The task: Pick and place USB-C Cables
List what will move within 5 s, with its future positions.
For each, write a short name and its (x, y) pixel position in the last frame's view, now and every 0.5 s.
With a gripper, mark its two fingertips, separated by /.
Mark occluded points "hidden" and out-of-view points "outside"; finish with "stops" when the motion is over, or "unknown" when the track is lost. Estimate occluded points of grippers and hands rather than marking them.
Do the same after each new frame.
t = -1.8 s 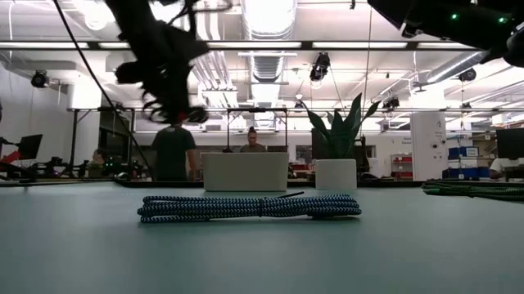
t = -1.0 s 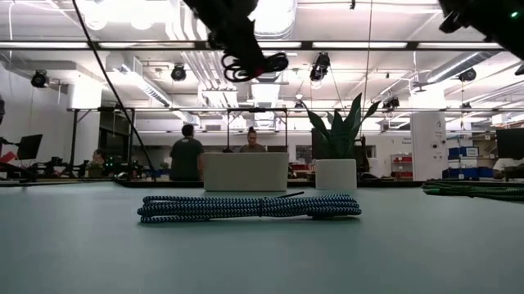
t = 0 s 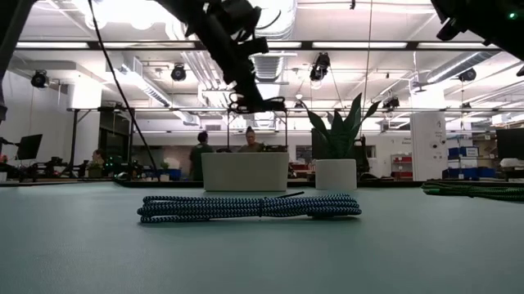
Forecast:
black coiled cable: (256, 105) (256, 122) (256, 139) (252, 152) (248, 156) (247, 156) stops
robot's left gripper: (260, 102)/(260, 103) (264, 135)/(263, 136) (258, 144)/(258, 145) (255, 154)/(255, 156) (253, 159)/(253, 160) (252, 164)/(252, 166) (251, 165)/(251, 166) (250, 165)/(250, 167) (248, 167)/(248, 168) stops

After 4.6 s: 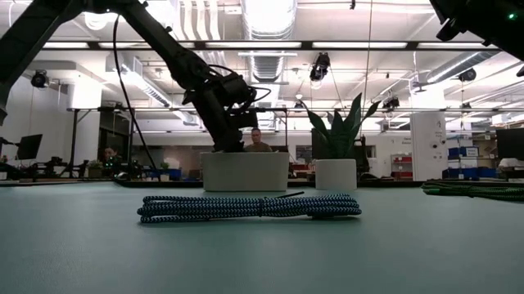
robot's left gripper: (246, 170)/(246, 171) (246, 170)/(246, 171) (245, 171)/(245, 172) (241, 177)/(242, 179) (241, 177)/(242, 178) (242, 176)/(243, 178) (243, 156)/(244, 158) (244, 124)/(246, 124) (226, 122)/(226, 120) (227, 84)/(226, 79) (203, 29)/(200, 23)
robot's right gripper: outside outside outside outside outside outside outside outside outside outside (350, 29)/(350, 29)

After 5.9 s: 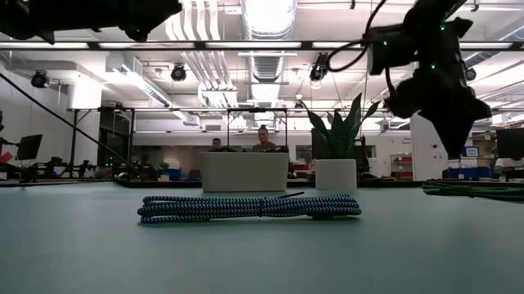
green braided cable: (478, 191) (478, 191) (478, 191) (468, 191) (457, 179) (354, 126) (292, 85) (270, 73) (259, 69) (259, 95) (299, 110)
robot's left gripper: (177, 2)/outside (179, 10)/(175, 4) (180, 12)/(176, 6) (184, 21)/(181, 15) (197, 54)/(193, 52) stops
robot's right gripper: (445, 161)/(445, 161) (448, 178)/(452, 179) (449, 198)/(461, 195) (440, 210)/(447, 208) (426, 190)/(427, 190) (336, 117)/(337, 118) (282, 61)/(282, 62) (263, 64)/(263, 65) (252, 53)/(252, 54) (243, 89)/(244, 89) (284, 106)/(285, 106)

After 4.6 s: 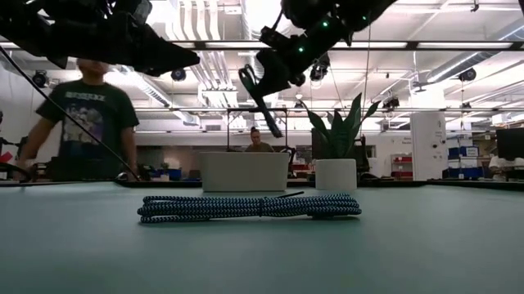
green braided cable: (259, 100) (309, 113) (315, 117) (294, 110) (273, 102) (257, 101) (248, 107) (240, 114) (235, 123) (235, 133) (238, 143)
robot's left gripper: (196, 55)/(193, 52) (196, 55)/(193, 52) (196, 56)/(193, 53) (196, 55)/(193, 52) (196, 52)/(193, 48) (194, 44)/(191, 40) (168, 6)/outside (168, 7)/outside (165, 6)/outside stops
robot's right gripper: (248, 92)/(248, 92) (293, 111)/(293, 111) (298, 117)/(298, 117) (281, 84)/(281, 84) (259, 89)/(259, 89) (245, 104)/(245, 104) (235, 114)/(235, 114) (230, 110)/(230, 110) (223, 112)/(223, 112) (225, 136)/(225, 136) (226, 155)/(226, 155)

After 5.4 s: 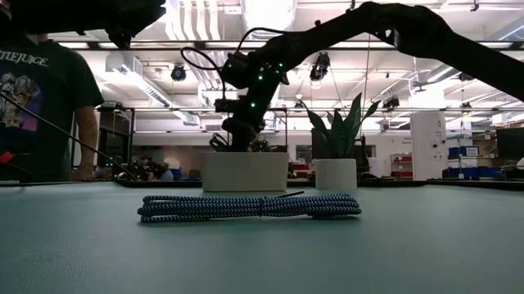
robot's left gripper: (162, 6)/outside (162, 6)/outside (162, 9)/outside (161, 8)/outside (160, 7)/outside (141, 0)/outside stops

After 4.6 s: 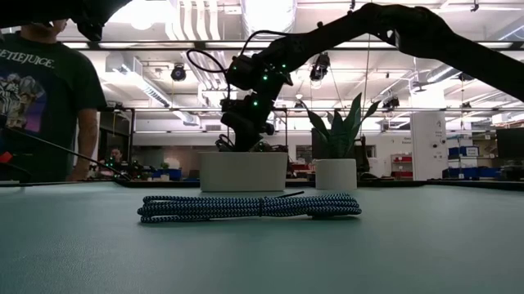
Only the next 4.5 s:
robot's left gripper: outside outside (138, 2)/outside (142, 7)/outside (150, 17)/(147, 8) (158, 8)/outside (183, 1)/outside outside outside (286, 41)/(288, 25)
robot's right gripper: (230, 156)/(231, 156) (229, 156)/(232, 156) (228, 137)/(230, 137) (219, 122)/(220, 122) (220, 141)/(221, 141) (247, 113)/(247, 114) (282, 23)/(282, 25) outside outside outside

